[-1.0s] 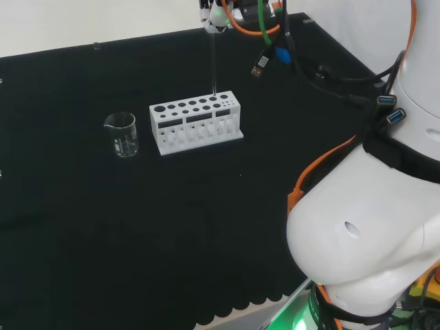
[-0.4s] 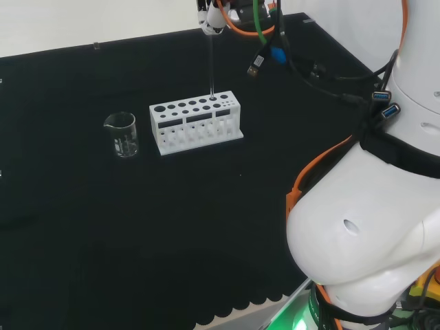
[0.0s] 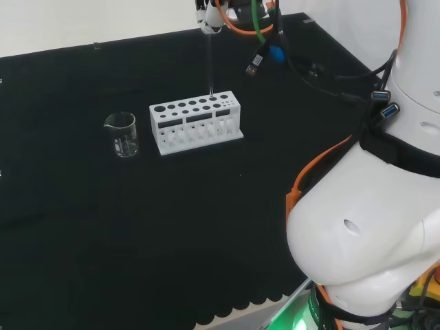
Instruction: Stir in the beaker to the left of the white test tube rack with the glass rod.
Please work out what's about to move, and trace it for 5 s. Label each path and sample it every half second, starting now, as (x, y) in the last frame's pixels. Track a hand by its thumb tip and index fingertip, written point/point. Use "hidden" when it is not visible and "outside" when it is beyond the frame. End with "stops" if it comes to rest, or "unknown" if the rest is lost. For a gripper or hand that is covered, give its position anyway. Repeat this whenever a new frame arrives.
glass rod: (210, 62) (195, 58) (172, 58) (148, 58) (134, 60) (120, 62) (114, 71) (114, 82) (118, 92) (122, 102) (119, 106)
robot hand: (212, 29)/(205, 27) (198, 24)/(190, 22) (175, 22)/(167, 20) (151, 21)/(142, 19) (136, 22)/(127, 21) (121, 24)/(112, 23) (114, 33)/(105, 32) (112, 44)/(104, 42) (117, 56)/(108, 54) (121, 68)/(113, 66) (118, 71)/(110, 68)

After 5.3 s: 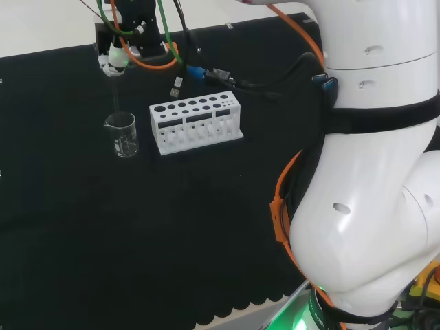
glass rod: (117, 107) (126, 102) (132, 107) (127, 108) (121, 110) (116, 112) (126, 109) (126, 113) stops
robot hand: (115, 71)/(107, 69) (129, 66)/(121, 64) (140, 71)/(132, 69) (132, 73)/(124, 71) (124, 74)/(115, 73) (115, 76)/(107, 75) (126, 74)/(118, 73) (125, 78)/(117, 76) (121, 79)/(112, 77) stops

